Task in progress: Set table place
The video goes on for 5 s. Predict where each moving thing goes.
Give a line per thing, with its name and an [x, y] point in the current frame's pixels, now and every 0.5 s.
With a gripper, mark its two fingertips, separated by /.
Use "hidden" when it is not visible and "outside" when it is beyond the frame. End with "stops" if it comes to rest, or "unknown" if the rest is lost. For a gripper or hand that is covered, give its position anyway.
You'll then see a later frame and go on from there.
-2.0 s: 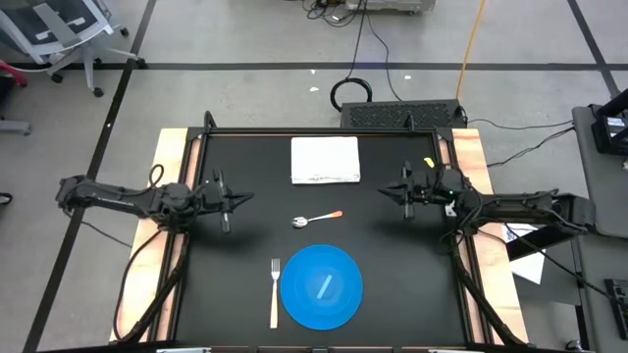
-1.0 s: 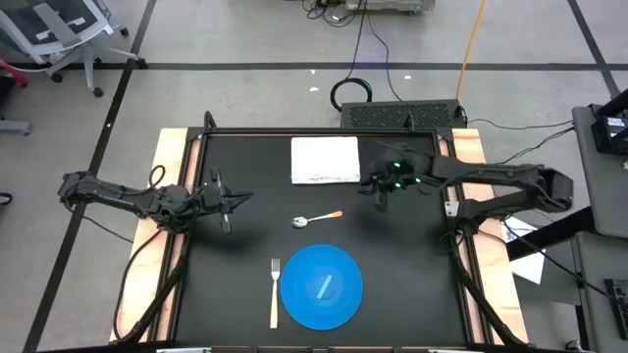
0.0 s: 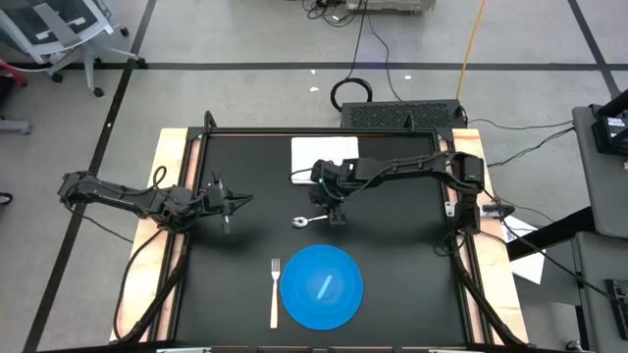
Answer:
metal spoon with orange handle: [317, 219] [317, 219] [317, 219] [317, 219] [317, 219] [317, 219] [317, 218] [318, 213] [329, 203] [343, 207] [346, 217]
right gripper: [315, 193]/[318, 208] [316, 200]/[318, 214] [317, 206]/[319, 221] [318, 209]/[320, 223] [319, 210]/[321, 223] [320, 211]/[322, 222] [320, 213]/[322, 221] [322, 211]/[322, 215] [333, 202]/[332, 206] [348, 206]/[347, 210] [351, 217]/[349, 221]

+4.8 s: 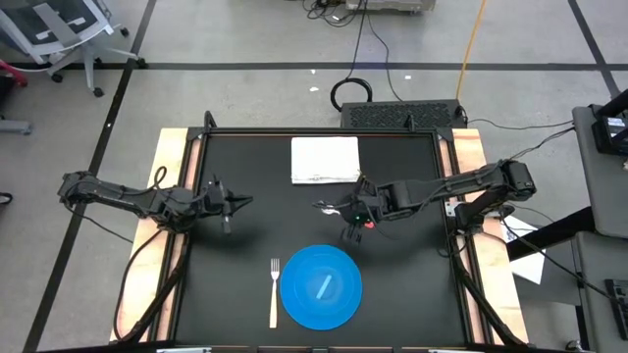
metal spoon with orange handle: [346, 216] [345, 220] [346, 230] [342, 247] [338, 259] [338, 268] [338, 277] [334, 279] stops
right gripper: [351, 216]/[349, 220] [350, 220]/[348, 224] [351, 230]/[349, 234] [347, 246]/[345, 250] [342, 257]/[342, 261] [341, 266]/[341, 269] [341, 274]/[341, 278] [337, 277]/[338, 281] stops

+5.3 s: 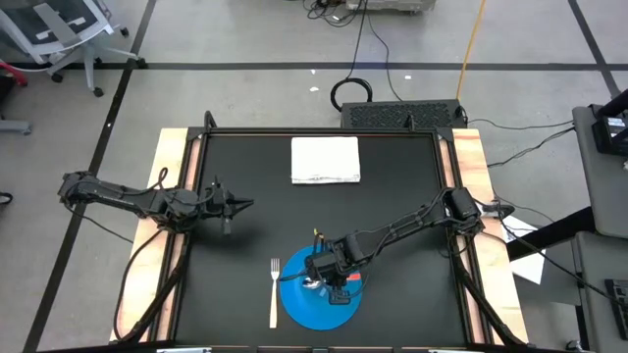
left gripper: [254, 201]/[254, 203] [254, 201]/[254, 203] [254, 201]/[254, 203] [254, 207]/[254, 209] [249, 211]/[249, 213] [243, 208]/[243, 210] [241, 204]/[241, 206] [241, 203]/[241, 205] [241, 204]/[241, 206] [244, 202]/[244, 204] [248, 198]/[248, 200]
right gripper: [335, 277]/[336, 281] [334, 276]/[336, 283] [331, 265]/[334, 278] [327, 256]/[330, 269] [330, 243]/[332, 251] [346, 232]/[347, 234] [369, 226]/[369, 228] [381, 220]/[381, 222] [385, 216]/[385, 217] [385, 211]/[385, 213] [385, 209]/[385, 211]

